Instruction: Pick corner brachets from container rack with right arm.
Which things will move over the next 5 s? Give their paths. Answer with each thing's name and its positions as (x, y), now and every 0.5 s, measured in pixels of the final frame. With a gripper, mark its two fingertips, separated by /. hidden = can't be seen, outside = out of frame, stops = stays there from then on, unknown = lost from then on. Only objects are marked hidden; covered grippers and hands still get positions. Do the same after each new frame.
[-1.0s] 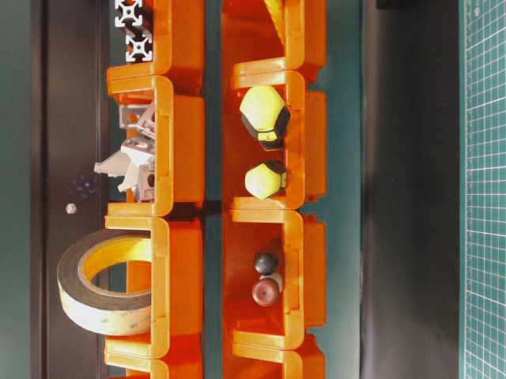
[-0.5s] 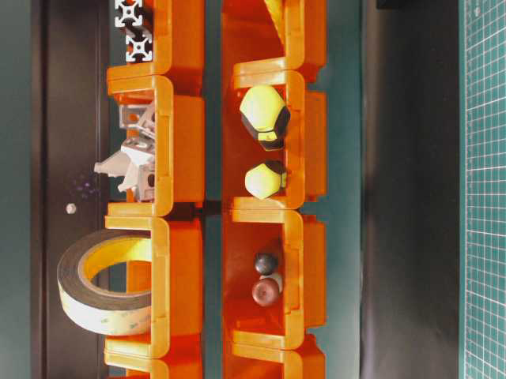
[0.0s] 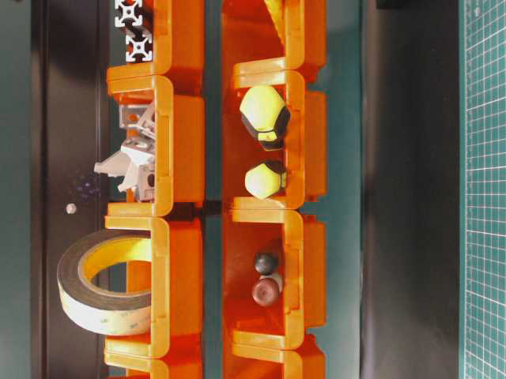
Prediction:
silver corner bracket: (115, 164) (115, 164) (115, 164) (115, 164) hidden hidden (92, 169) (53, 163) (5, 152) hidden (100, 22)
silver corner bracket: (132, 172) (132, 172) (132, 172) (132, 172) (132, 172) (126, 167) (119, 161) (81, 154) (23, 145) hidden (138, 20)
black robot gripper: (20, 1)/(17, 0) (53, 75)/(51, 72) (77, 116)/(77, 112) (107, 150)/(108, 142) (136, 172)/(130, 152) (130, 167)/(124, 151) (123, 161)/(118, 149) (82, 153)/(80, 144) (24, 144)/(23, 137) outside (145, 29)/(144, 16)

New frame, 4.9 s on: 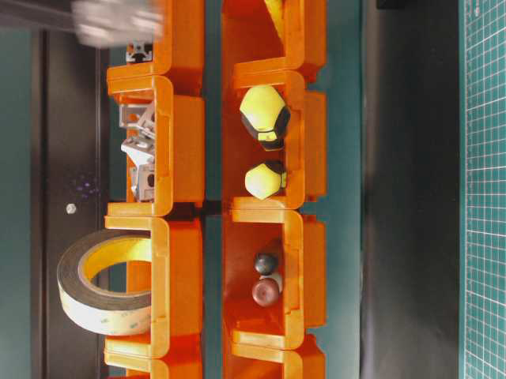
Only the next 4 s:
black robot gripper: (119, 16)/(118, 6) (281, 100)/(280, 68) (442, 184)/(442, 129) (500, 209)/(504, 146) (490, 195)/(504, 133) (481, 181)/(504, 121) outside outside outside

